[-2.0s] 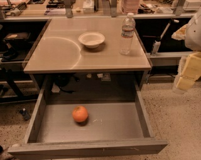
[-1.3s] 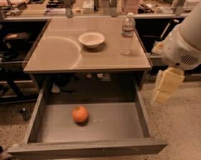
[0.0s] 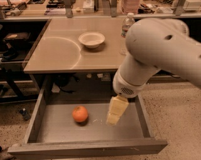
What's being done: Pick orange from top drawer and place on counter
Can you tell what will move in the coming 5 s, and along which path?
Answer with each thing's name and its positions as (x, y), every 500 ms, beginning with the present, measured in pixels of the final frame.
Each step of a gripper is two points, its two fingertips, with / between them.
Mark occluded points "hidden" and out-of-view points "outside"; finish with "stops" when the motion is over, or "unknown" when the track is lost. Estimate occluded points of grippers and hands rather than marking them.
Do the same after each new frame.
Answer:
robot gripper: (111, 124)/(116, 81) (102, 126)/(107, 85) (93, 128)/(99, 89) (86, 129)/(92, 92) (81, 129)/(88, 94) (76, 128)/(83, 96) (76, 127)/(83, 97) (77, 125)/(84, 97) (75, 126)/(83, 99) (72, 128)/(79, 102) (68, 130)/(76, 104)

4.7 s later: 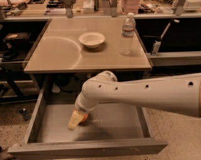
orange: (80, 114) (80, 114) (80, 114) (80, 114) (80, 114) (80, 113) (80, 112) (80, 111) (79, 109) (77, 102) (75, 93)
robot gripper: (71, 129)/(78, 102) (67, 131)/(75, 105) (68, 131)/(75, 105) (72, 129)/(78, 103) (75, 129)/(80, 104) (76, 125)/(80, 106) (77, 121)/(81, 108) (77, 121)/(81, 108) (76, 119)/(80, 106) (74, 112)/(78, 98) (71, 104)/(76, 89)

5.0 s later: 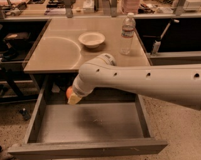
orange: (75, 93) (75, 87) (74, 88) (69, 80) (62, 69) (60, 61) (58, 55) (53, 51) (50, 51) (47, 51) (45, 52)
robot gripper: (71, 104)/(76, 89) (71, 98)/(77, 83) (70, 99)/(76, 83) (65, 91)/(71, 75) (59, 81)/(64, 65) (56, 73)/(62, 57) (55, 65)/(60, 51) (51, 61)/(56, 47) (48, 61)/(52, 47) (45, 61)/(49, 47) (43, 62)/(47, 48)

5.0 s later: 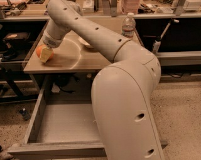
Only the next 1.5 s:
robot gripper: (43, 62)/(47, 48) (42, 62)/(47, 48) (42, 64)/(48, 45) (42, 67)/(49, 43)

